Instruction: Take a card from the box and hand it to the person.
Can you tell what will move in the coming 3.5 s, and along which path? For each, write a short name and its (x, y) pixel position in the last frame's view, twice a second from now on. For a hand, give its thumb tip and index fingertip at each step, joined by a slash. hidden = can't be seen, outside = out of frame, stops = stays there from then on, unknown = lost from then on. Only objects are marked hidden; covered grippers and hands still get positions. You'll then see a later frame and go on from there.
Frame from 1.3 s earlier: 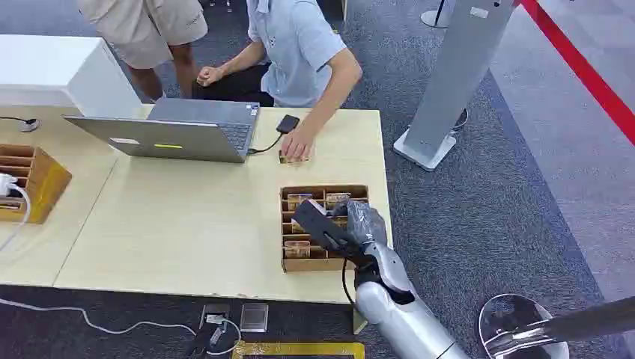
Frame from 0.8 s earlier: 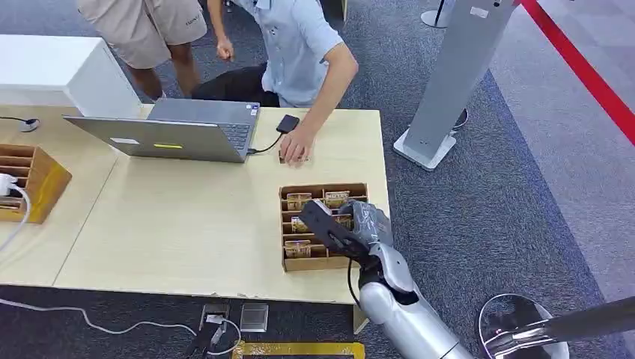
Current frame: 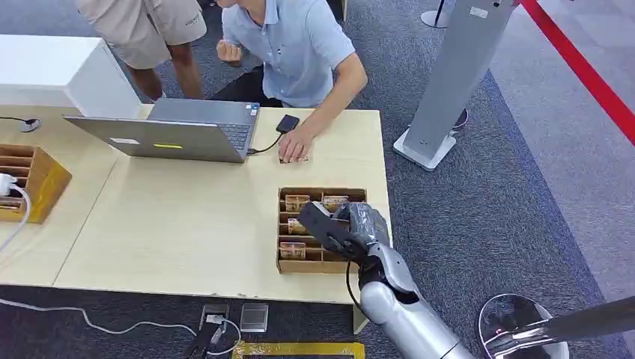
yellow printed card: hidden hidden (352, 214) hidden hidden hidden hidden (299, 154)
robot hand: (331, 224)/(335, 215) (340, 219)/(342, 208) (353, 196)/(352, 183) (361, 165)/(358, 150) (354, 160)/(354, 145) (347, 156)/(350, 140) (341, 157)/(351, 129) (336, 162)/(356, 115)
human hand on the right: (280, 154)/(286, 162) (281, 152)/(285, 162) (281, 152)/(283, 162) (289, 153)/(291, 165) (312, 157)/(317, 172) (335, 161)/(343, 178) (328, 158)/(335, 173) (301, 150)/(306, 161)

